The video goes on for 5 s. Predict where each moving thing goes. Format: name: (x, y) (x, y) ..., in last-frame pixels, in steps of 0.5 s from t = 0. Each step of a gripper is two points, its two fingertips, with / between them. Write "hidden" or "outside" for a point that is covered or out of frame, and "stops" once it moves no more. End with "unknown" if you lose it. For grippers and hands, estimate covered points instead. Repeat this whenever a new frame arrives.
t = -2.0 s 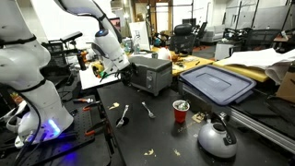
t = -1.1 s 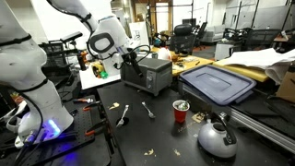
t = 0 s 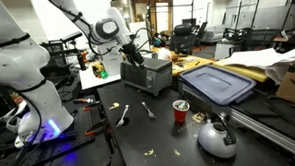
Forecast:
gripper: (143, 68)/(136, 68) (144, 69)/(136, 68) (145, 70)/(137, 70) (146, 70)/(137, 72) (149, 74)/(140, 76) (149, 76)/(140, 78) (149, 76)/(140, 78) (149, 76)/(140, 78) (150, 78)/(140, 81) (150, 82)/(144, 84) (154, 78)/(145, 82)

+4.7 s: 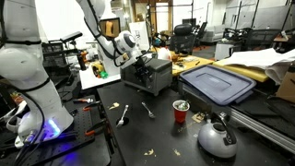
gripper: (151, 81)/(144, 84) (155, 78)/(146, 82) (153, 82)/(149, 84) (152, 83)/(151, 84) (152, 83)/(151, 84) (152, 83)/(151, 84) (151, 84)/(150, 84) (151, 84)/(149, 84) (149, 84)/(147, 84) (147, 84)/(146, 84) (153, 82)/(146, 81)

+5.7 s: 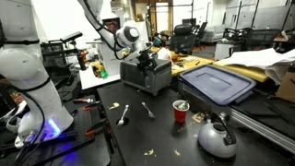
gripper: (155, 74)/(146, 76) (151, 76)/(145, 77) (148, 78)/(146, 78) (148, 79)/(146, 78) (148, 79)/(147, 79) (148, 80)/(147, 79) (148, 80)/(147, 79) (147, 84)/(144, 79) (155, 85)/(147, 77) (153, 77)/(143, 72) (152, 69)/(142, 66)

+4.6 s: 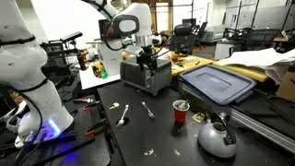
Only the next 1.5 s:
gripper: (153, 75)/(143, 71) (151, 67)/(141, 65) (146, 61)/(136, 59) (143, 57)/(133, 55)

